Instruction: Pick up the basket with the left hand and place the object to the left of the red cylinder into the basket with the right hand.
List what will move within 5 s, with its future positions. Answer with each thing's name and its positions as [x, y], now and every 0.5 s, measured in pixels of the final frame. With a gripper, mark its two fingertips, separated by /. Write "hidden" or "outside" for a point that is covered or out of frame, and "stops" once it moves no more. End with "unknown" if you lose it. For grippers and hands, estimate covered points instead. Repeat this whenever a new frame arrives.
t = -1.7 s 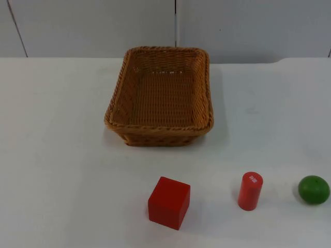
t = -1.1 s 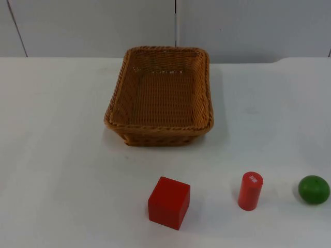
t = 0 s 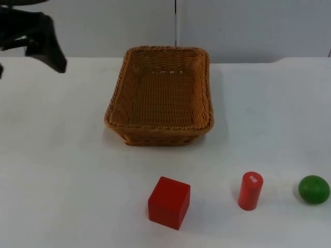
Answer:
brown wicker basket: [161, 96] [161, 96] [161, 96] [169, 88] [165, 34] [118, 26] [48, 110] [24, 129] [22, 132] [21, 133] [20, 133]
left gripper: [1, 77]/[64, 71] [74, 76]/[126, 72] [109, 89]/[149, 89] [127, 86]/[137, 89] [118, 29]/[128, 31] [67, 22]/[78, 24] [0, 107]/[6, 104] outside outside outside outside
right gripper: outside outside outside outside outside outside outside outside [211, 178]/[224, 149] [180, 201]/[192, 170] [156, 225]/[170, 188]

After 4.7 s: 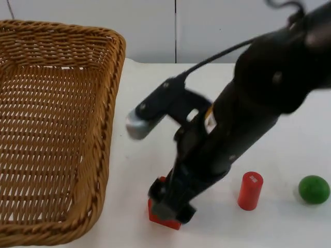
brown wicker basket: [21, 134] [20, 133] [18, 132] [18, 132] [18, 132] [18, 135] [19, 138] [18, 138] [17, 135] [29, 140] [65, 151]
red cube: [169, 203] [169, 203] [181, 167] [187, 64] [113, 33] [53, 84] [67, 109] [66, 109] [65, 106] [71, 113] [100, 129]
right gripper: [159, 216]/[170, 183] [153, 230]/[171, 191] [167, 188]/[182, 156] [172, 65]/[190, 45] [98, 30]/[118, 20] [32, 82]/[54, 59] [13, 89]/[47, 58] outside outside outside outside

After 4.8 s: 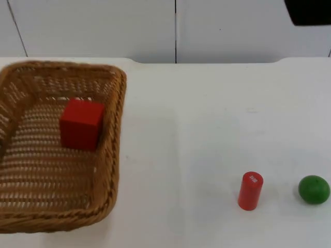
brown wicker basket: [47, 148] [92, 154] stops
red cube: [82, 125] [126, 136] stops
left gripper: outside [47, 162]/[60, 162] [33, 165]/[77, 151] [13, 119]/[63, 105] [0, 52]/[38, 38] outside outside outside outside outside outside

